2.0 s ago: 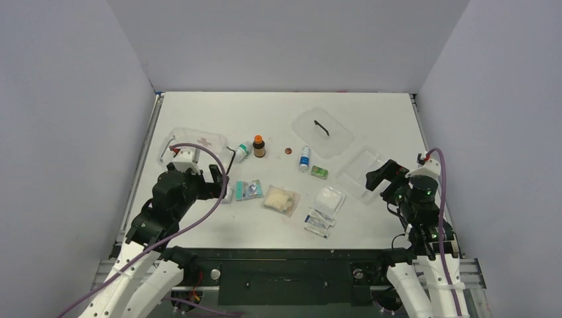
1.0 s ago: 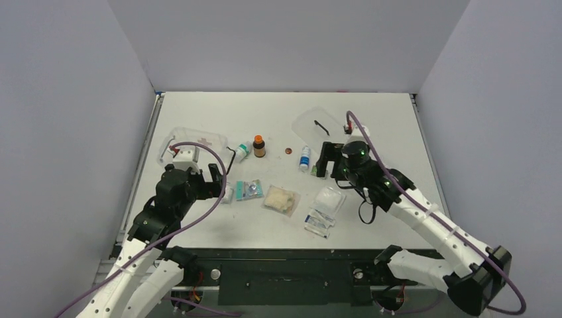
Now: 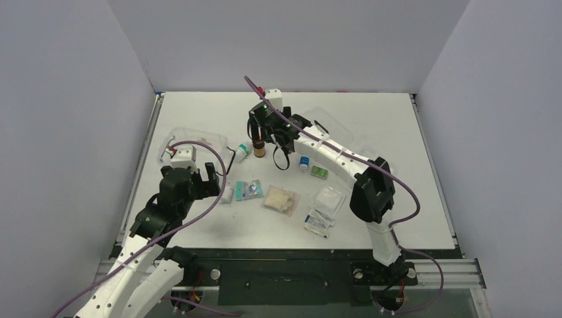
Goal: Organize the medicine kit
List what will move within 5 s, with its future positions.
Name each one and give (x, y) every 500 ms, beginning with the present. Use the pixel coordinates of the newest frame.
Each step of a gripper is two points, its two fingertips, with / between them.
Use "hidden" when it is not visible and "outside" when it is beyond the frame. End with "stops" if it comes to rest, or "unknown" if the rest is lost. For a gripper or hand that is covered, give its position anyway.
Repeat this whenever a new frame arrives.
brown medicine bottle with orange cap: (259, 147) (259, 147) (259, 147) (260, 147) (266, 152) (267, 156) (263, 185) (253, 202) (243, 200) (243, 199) (232, 173)
robot's left gripper: (192, 179)/(218, 177) (191, 179)/(216, 177) (190, 179)/(216, 177) (190, 179)/(216, 177) (191, 179)/(217, 178) (208, 175)/(233, 179) (229, 172)/(247, 186) (245, 189)/(253, 207) (248, 201)/(250, 214) (248, 205)/(249, 210) (234, 178)/(240, 182)
robot's right gripper: (258, 134)/(277, 133) (252, 138)/(269, 136) (251, 140)/(265, 139) (255, 140)/(260, 139) (258, 142)/(262, 141) (268, 141)/(273, 140) (268, 173)/(272, 170) (258, 188)/(260, 186) (251, 188)/(253, 186) (251, 189)/(253, 187) (289, 158)/(298, 154)

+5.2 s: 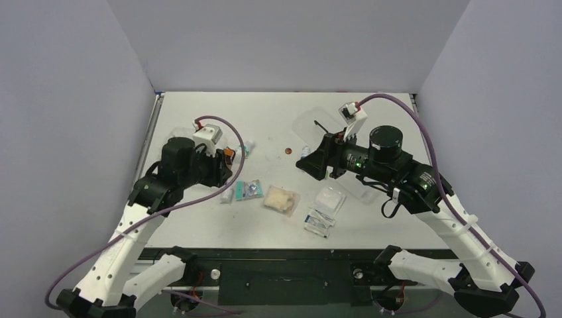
brown medicine bottle with orange cap: (226, 159) hidden (202, 153) (212, 163) (221, 164) (223, 165) stops
clear plastic first-aid box: (196, 156) (196, 156) (196, 157) (203, 161) (207, 165) stops
robot's left gripper: (223, 169)/(231, 171) (196, 154)/(204, 153) (200, 152)/(208, 152) (212, 165)/(220, 165) (221, 164)/(228, 164) (223, 168)/(230, 168) (221, 165)/(231, 164) (217, 161)/(229, 161) (202, 148)/(215, 147) (197, 157)/(210, 156) (200, 176)/(213, 175)
robot's right gripper: (298, 160)/(309, 156) (303, 179)/(315, 175) (304, 188)/(317, 183) (305, 190)/(317, 185) (303, 193)/(316, 189) (303, 193)/(316, 189) (303, 193)/(316, 189) (302, 191)/(316, 187) (300, 168)/(317, 169) (275, 147)/(293, 152) (249, 138)/(265, 146)

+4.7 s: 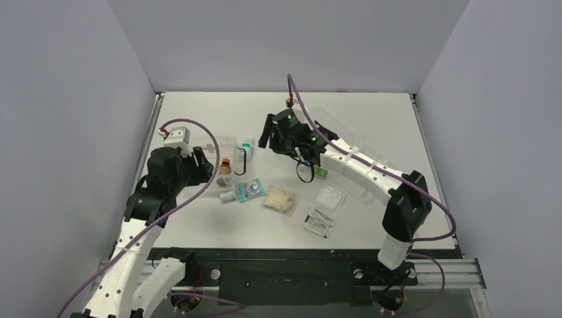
white bottle with green label: (247, 150) (247, 150) (247, 150) (247, 150) (249, 150) (259, 153) (268, 150) (259, 168) (251, 167) stops
robot's left gripper: (199, 167)/(212, 165) (203, 178)/(216, 177) (205, 178)/(218, 178) (205, 178)/(218, 178) (205, 178)/(218, 178) (207, 179)/(219, 178) (215, 171)/(228, 171) (236, 160)/(245, 160) (247, 160)/(249, 161) stops
robot's right gripper: (261, 141)/(278, 147) (243, 138)/(258, 146) (241, 141)/(254, 148) (238, 145)/(250, 152) (240, 152)/(246, 155) (251, 156)/(257, 160) (265, 151)/(271, 152) (259, 182)/(263, 180) (252, 180)/(255, 178) (249, 177)/(251, 175) (247, 177)/(250, 175)

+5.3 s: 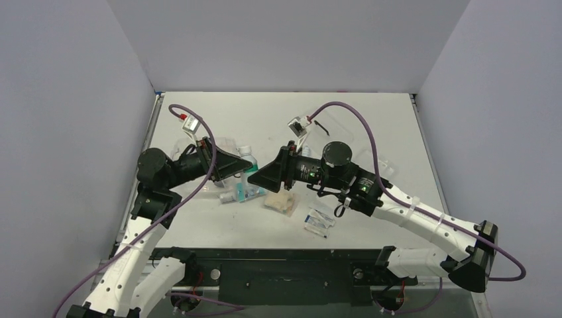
white bottle with green label: (249, 164) (232, 162) (214, 160) (203, 159) (206, 163) (211, 167) (215, 170) (216, 173) stops
robot's left gripper: (251, 162)/(252, 163) (240, 149)/(245, 149) (204, 147)/(215, 146) (199, 158)/(210, 157) (202, 163)/(212, 163) (207, 173)/(217, 173) (212, 173)/(222, 173) (212, 172)/(225, 171) (212, 162)/(228, 161) (211, 155)/(227, 153) (212, 170)/(227, 170)
robot's right gripper: (251, 177)/(256, 173) (284, 171)/(294, 165) (297, 173)/(311, 168) (296, 179)/(310, 175) (295, 182)/(310, 178) (295, 184)/(309, 179) (294, 185)/(309, 180) (295, 185)/(309, 180) (302, 179)/(318, 176) (313, 169)/(329, 170) (295, 190)/(310, 188)

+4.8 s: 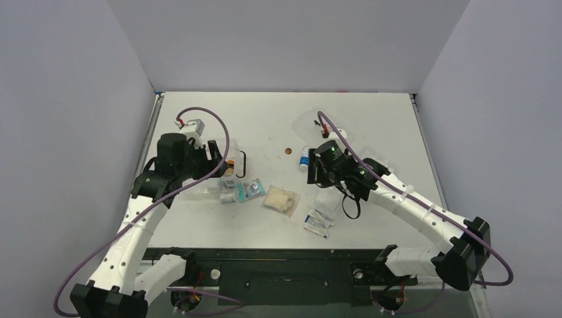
clear plastic first-aid box: (209, 168) (209, 168) (209, 168) (209, 168) (209, 168) (209, 168) (209, 168) (209, 168) (209, 168) (212, 167) (221, 164)
clear bag of beige gloves: (280, 200) (280, 200) (280, 200) (280, 199) (281, 194) (283, 183) (252, 140) (216, 143) (210, 152) (219, 155) (235, 155)
robot's left gripper: (212, 166)/(228, 165) (212, 176)/(227, 176) (210, 181)/(226, 181) (211, 184)/(226, 183) (211, 183)/(226, 182) (203, 182)/(219, 179) (181, 184)/(197, 176) (175, 185)/(191, 175) stops
robot's right gripper: (309, 174)/(324, 175) (281, 200)/(295, 196) (271, 198)/(285, 195) (273, 202)/(283, 200) (275, 198)/(275, 198) (281, 187)/(281, 187) (252, 140)/(252, 140) (216, 146)/(216, 146) (207, 158)/(207, 158) (221, 156)/(221, 156) (231, 157)/(231, 157)

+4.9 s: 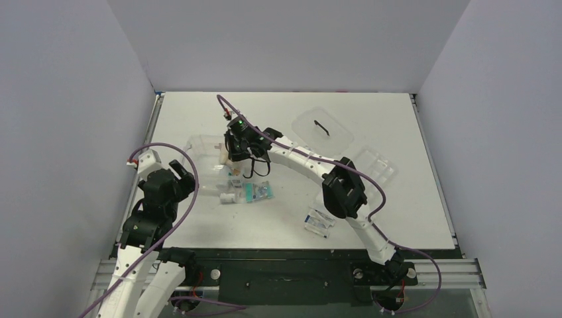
brown medicine bottle with orange cap: (235, 169) (249, 167) (262, 165) (278, 165) (282, 164) (283, 164) (283, 164) (284, 163) (284, 164) (283, 164) (277, 163)
white bottle with green label: (223, 176) (230, 172) (238, 168) (248, 168) (255, 168) (254, 168) (256, 168) stops
clear plastic first-aid box: (217, 164) (235, 161) (253, 159) (261, 158) stops
clear bag of beige gloves: (230, 156) (249, 155) (268, 154) (280, 154) (280, 153) (262, 150) (255, 149) (264, 151) (272, 154) (277, 157) (254, 151)
teal-edged packet: (257, 191) (264, 194) (270, 196) stops
robot's right gripper: (229, 157)/(229, 157) (248, 151)/(248, 151) (268, 152)/(268, 152) (274, 154)/(274, 154) (275, 153)/(275, 153) (258, 152)/(258, 152) (246, 151)/(246, 151) (263, 153)/(263, 153) (274, 155)/(274, 155) (272, 155)/(272, 155) (241, 143)/(241, 143)

